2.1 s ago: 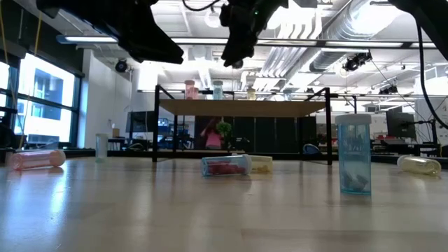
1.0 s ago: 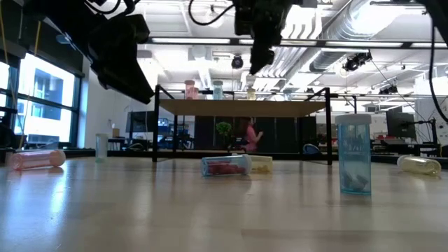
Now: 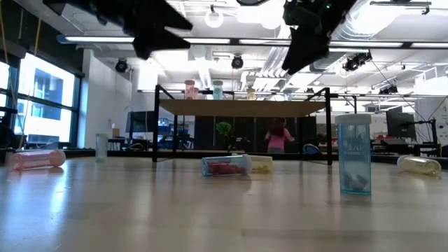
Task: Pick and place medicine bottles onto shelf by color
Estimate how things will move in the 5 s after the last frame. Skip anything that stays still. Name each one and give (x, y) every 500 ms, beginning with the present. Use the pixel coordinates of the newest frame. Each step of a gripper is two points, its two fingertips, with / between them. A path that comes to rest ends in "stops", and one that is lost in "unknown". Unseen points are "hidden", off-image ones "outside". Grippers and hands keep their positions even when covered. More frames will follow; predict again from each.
blue bottle with red pills: (227, 165) (227, 165) (227, 165) (227, 165) (227, 165) (227, 165) (226, 165) (225, 165) (239, 146) hidden hidden
robot's left gripper: (191, 43)/(192, 27) (203, 41)/(204, 25) (208, 100)/(209, 88) (222, 117)/(224, 108) (214, 157)/(220, 155) (216, 174)/(222, 174) (215, 181)/(219, 183) (219, 174)/(221, 175) (233, 156)/(234, 154) (288, 87)/(291, 81) (302, 20)/(306, 12)
robot's right gripper: (284, 70)/(289, 75) (286, 68)/(295, 70) (288, 72)/(296, 75) (291, 74)/(299, 77) (292, 74)/(300, 78) (292, 75)/(300, 78) (293, 75)/(300, 78) (290, 71)/(296, 77) (283, 50)/(288, 58) (285, 11)/(285, 24) outside/(289, 11)

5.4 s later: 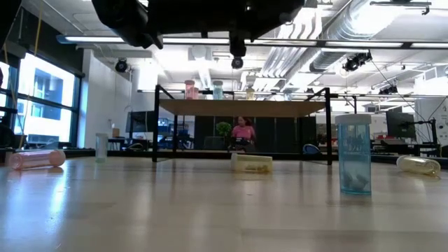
robot's left gripper: (299, 9)/(303, 1) outside outside outside outside outside outside outside (280, 14)/(294, 1) (267, 15)/(283, 10) (261, 15)/(270, 5)
robot's right gripper: outside outside outside outside outside outside outside outside outside/(289, 0) outside/(293, 0) outside

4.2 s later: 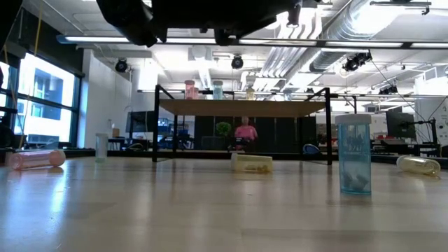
blue bottle with red pills: hidden hidden hidden hidden (296, 61) (297, 69) (297, 78) (296, 87) (295, 93) stops
robot's left gripper: (277, 15)/(292, 4) (265, 11)/(279, 7) (253, 19)/(260, 8) (239, 24)/(244, 12) (226, 50)/(231, 38) (217, 67)/(221, 54) stops
robot's right gripper: outside/(292, 4) outside outside (291, 8)/(293, 11) (292, 54)/(295, 57) (286, 71)/(289, 74) (287, 71)/(291, 74) (286, 82)/(290, 85) (289, 88)/(292, 90) stops

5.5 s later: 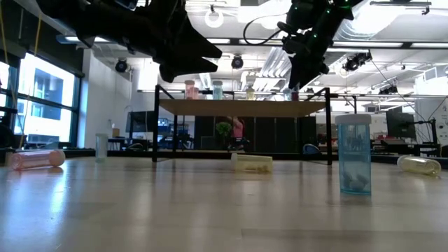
robot's left gripper: (217, 68)/(221, 55) (217, 68)/(221, 55) (217, 68)/(220, 56) (216, 72)/(217, 59) (214, 64)/(213, 49) (202, 50)/(194, 26) (161, 69)/(160, 60) (115, 97)/(124, 96) (106, 109)/(120, 108) (160, 84)/(168, 74) (201, 79)/(205, 70)
robot's right gripper: (290, 89)/(295, 92) (287, 82)/(293, 85) (288, 67)/(294, 71) (296, 51)/(300, 57) (312, 49)/(314, 61) (343, 51)/(343, 66) (348, 33)/(347, 51) (345, 34)/(344, 51) (345, 35)/(343, 51) (344, 35)/(342, 50) (341, 35)/(340, 50)

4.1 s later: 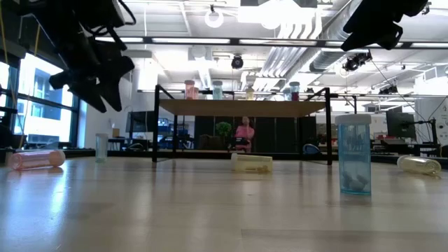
yellow bottle with yellow pills: (252, 164) (252, 164) (252, 164) (252, 164) (252, 164) (252, 164) (252, 164) (253, 164) (254, 162) (256, 154) (257, 146)
robot's left gripper: (106, 111)/(119, 111) (173, 77)/(179, 67) (208, 79)/(212, 70) (236, 103)/(240, 100) (240, 128)/(245, 128) (235, 150)/(239, 153) (238, 164)/(242, 168) (245, 161)/(245, 165) (244, 164)/(244, 168) (243, 166)/(244, 168) (242, 162)/(242, 164)

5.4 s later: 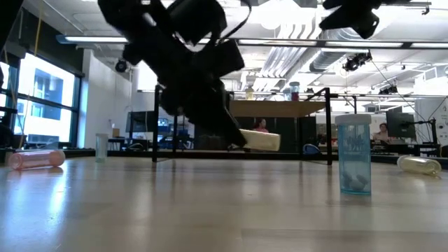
yellow bottle with yellow pills: (258, 139) (263, 115) (267, 91) (279, 48) (274, 30) (282, 12) (289, 4) (292, 4) (295, 3) (294, 2) (291, 1)
robot's left gripper: (245, 141)/(244, 142) (249, 119)/(245, 121) (255, 90)/(251, 94) (266, 48)/(261, 55) (265, 24)/(259, 36) (269, 10)/(262, 23) outside/(272, 10) outside/(276, 11) (286, 0)/(278, 15) outside/(279, 15) outside/(267, 19)
robot's right gripper: (324, 11)/(321, 29) outside/(308, 19) (305, 19)/(300, 39) (293, 23)/(291, 44) outside/(287, 26) outside/(290, 21) outside/(296, 23) outside/(298, 19) outside/(301, 15) outside/(302, 14) (299, 3)/(296, 18)

